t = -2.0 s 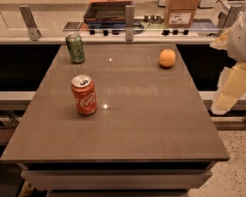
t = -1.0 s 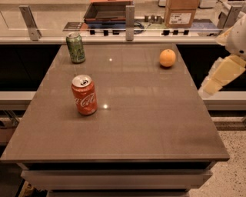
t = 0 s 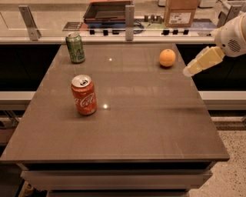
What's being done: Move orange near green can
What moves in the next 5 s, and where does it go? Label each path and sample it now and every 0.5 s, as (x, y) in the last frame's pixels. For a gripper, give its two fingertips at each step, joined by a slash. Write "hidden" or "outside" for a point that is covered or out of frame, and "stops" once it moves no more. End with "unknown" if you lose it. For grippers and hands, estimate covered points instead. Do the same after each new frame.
robot gripper: (186, 73)/(211, 33) (178, 68)/(205, 35) (176, 65)/(203, 34) (173, 61)/(199, 34) (167, 60)/(192, 35) (163, 63)/(187, 40) (161, 66)/(181, 43) (159, 64)/(174, 47) (157, 62)/(166, 51) stops

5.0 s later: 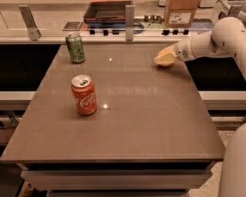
orange: (166, 58) (159, 50) (150, 43) (137, 42) (122, 44) (109, 46) (100, 48) (98, 51) (97, 53) (96, 55) (95, 56)
robot gripper: (156, 60)/(164, 51) (150, 53)/(158, 43) (140, 46)/(149, 36) (128, 44)/(136, 35) (112, 46)/(120, 37) (99, 49)/(106, 39) (90, 51)/(97, 42) (88, 53)/(95, 44) (88, 56)/(95, 47) (86, 59)/(93, 49) (86, 60)/(92, 50)

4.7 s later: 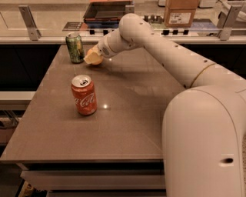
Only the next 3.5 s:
robot gripper: (86, 60)/(92, 50) (86, 60)/(92, 50) (85, 61)/(92, 49) (83, 65)/(96, 45) (85, 68)/(103, 40) (92, 66)/(110, 37) (104, 63)/(121, 33) (116, 61)/(136, 29)

